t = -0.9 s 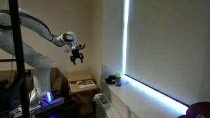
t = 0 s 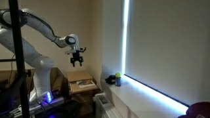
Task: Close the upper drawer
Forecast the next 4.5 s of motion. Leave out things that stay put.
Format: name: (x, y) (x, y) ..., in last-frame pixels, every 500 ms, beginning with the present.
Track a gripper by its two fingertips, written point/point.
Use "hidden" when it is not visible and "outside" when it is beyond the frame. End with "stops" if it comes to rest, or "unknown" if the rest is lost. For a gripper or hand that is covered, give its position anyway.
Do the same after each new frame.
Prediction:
wooden drawer with papers: (83, 87) (83, 87) (83, 87) (83, 87) (83, 87) (83, 87) (83, 86) (82, 85) (81, 83) (80, 82)
black two-finger gripper: (74, 67)/(81, 66) (79, 76)/(84, 76) (83, 82)/(87, 83) (83, 84)/(87, 85) (84, 87)/(87, 88) (84, 90)/(87, 92) (84, 91)/(86, 93) (79, 88)/(81, 89) (74, 85)/(77, 85) (71, 84)/(75, 83)

